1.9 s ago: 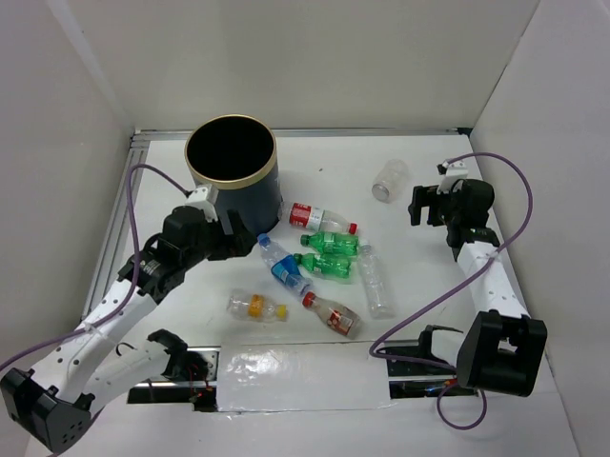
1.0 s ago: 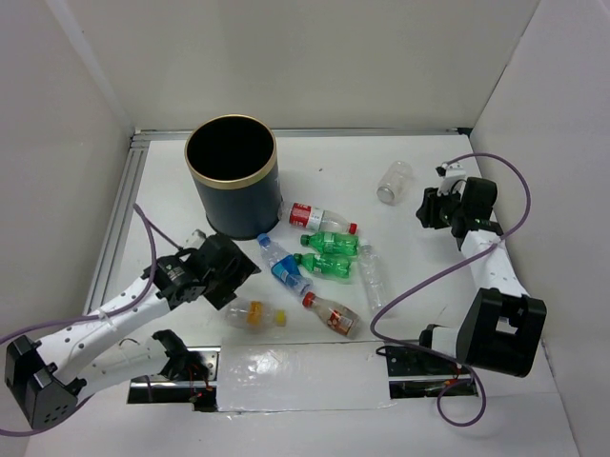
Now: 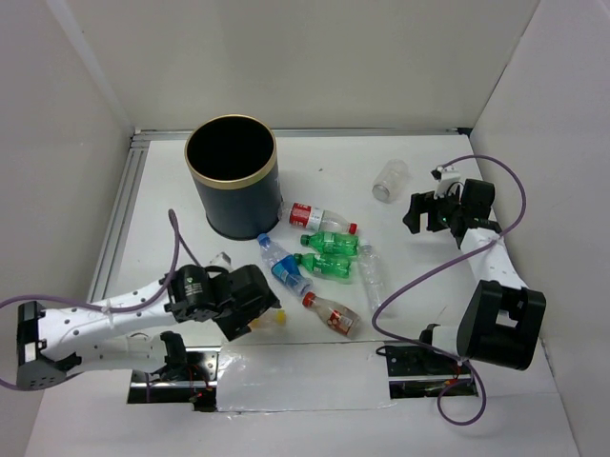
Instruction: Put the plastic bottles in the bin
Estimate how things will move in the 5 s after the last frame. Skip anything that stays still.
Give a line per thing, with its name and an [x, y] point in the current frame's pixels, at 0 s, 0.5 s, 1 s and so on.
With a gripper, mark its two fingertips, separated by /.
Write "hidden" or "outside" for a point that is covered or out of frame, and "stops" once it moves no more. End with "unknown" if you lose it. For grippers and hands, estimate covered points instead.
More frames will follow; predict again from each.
small bottle with yellow cap: [255, 316] [260, 301] [261, 290] [291, 243] [239, 139] [235, 156] hidden hidden hidden hidden hidden
short clear plastic jar: [391, 181] [391, 181] [391, 181] [391, 181] [391, 181] [393, 182] [391, 175] [291, 127] hidden hidden hidden
bottle with blue label: [284, 267] [284, 267] [284, 267] [284, 267] [284, 267] [284, 267] [284, 267] [284, 267] [282, 270] [285, 260] [240, 153]
robot's left gripper: [250, 329]/[279, 305] [249, 310]/[268, 283] [253, 299]/[264, 277] [281, 255]/[302, 247] [222, 122]/[246, 111] [207, 131]/[238, 117] [254, 193]/[289, 191] [258, 279]/[284, 264] [267, 282]/[292, 268] [283, 277]/[284, 276] [253, 151]/[254, 150]
robot's right gripper: [404, 219]/[431, 212] [404, 223]/[430, 217] [405, 224]/[431, 218] [403, 220]/[425, 211] [389, 170]/[410, 180] [383, 175]/[404, 190] [379, 172]/[395, 181] [284, 109]/[296, 88] [228, 157]/[241, 135] [310, 129]/[328, 114] [357, 253]/[378, 242]

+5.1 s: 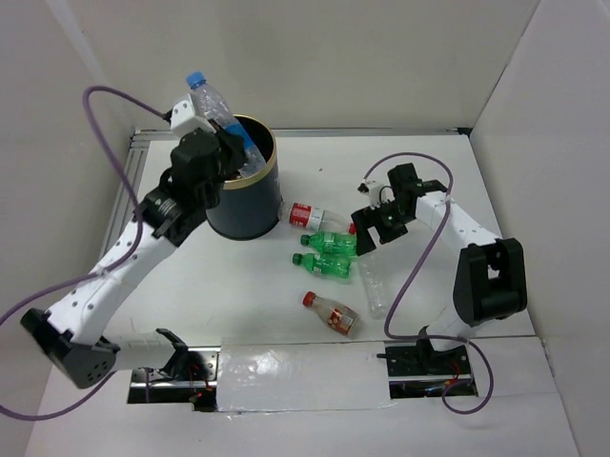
bottle with blue label: [228, 126] hidden [237, 167] stops
tall clear bottle: [375, 280] [379, 281] [377, 191] [284, 138] [222, 154] [219, 170] [219, 170] hidden hidden hidden hidden
short bottle with red cap: [333, 314] [333, 314] [333, 314] [333, 314] [335, 316] [344, 305] [318, 230] [237, 182] [215, 172] stops
green bottle: [323, 265] [323, 265] [323, 265] [323, 265] [323, 265] [323, 265] [323, 265] [323, 265] [318, 253] [297, 151] [242, 125]
robot's left gripper: [237, 138]/[239, 137] [204, 158]/[236, 145] [253, 239]/[283, 234] [285, 307]/[308, 291] [302, 321]/[324, 299] [336, 310]/[342, 304] [293, 194]/[304, 187] [191, 159]/[205, 149] [200, 161]/[232, 148] [263, 244]/[279, 243] [308, 266]/[332, 252]
robot's right gripper: [358, 253]/[380, 243] [365, 269]/[383, 263] [368, 200]/[377, 195] [269, 101]/[275, 86] [219, 134]/[234, 109] [330, 158]/[342, 147] [366, 230]/[373, 210] [322, 264]/[327, 238] [320, 272]/[321, 262] [314, 152]/[322, 131] [234, 148]/[247, 122]

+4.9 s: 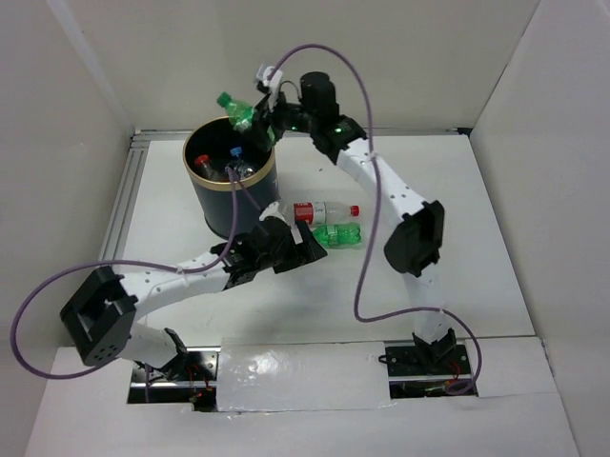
bottle with blue label: [240, 167] [244, 166] [250, 165] [253, 165] [253, 165] [253, 165] [253, 165] [254, 164] [254, 164] [254, 164] hidden
green bottle: [246, 118] [225, 152] [232, 156] stops
green bottle: [333, 234] [333, 234] [333, 234] [333, 234] [331, 236] [300, 173] [250, 156] [237, 164] stops
clear bottle with red and white label: [321, 212] [321, 212] [321, 212] [321, 212] [321, 212] [321, 212] [321, 212] [321, 212] [321, 212] [326, 208] [268, 169]
robot's left gripper: [300, 261]/[325, 252] [324, 273]/[338, 248] [332, 254]/[351, 234] [267, 273]/[299, 270] [238, 289]/[270, 284] [224, 294]/[256, 287] [223, 294]/[254, 287] [222, 296]/[254, 288] [222, 297]/[254, 291] stops
robot's right gripper: [240, 135]/[250, 112] [318, 147]/[337, 128] [364, 219]/[374, 200] [351, 247]/[353, 220] [344, 251]/[343, 232] [332, 188]/[334, 159] [247, 168]/[246, 142] [294, 143]/[301, 116] [324, 209]/[324, 185] [323, 222]/[323, 212] [312, 159]/[313, 141]

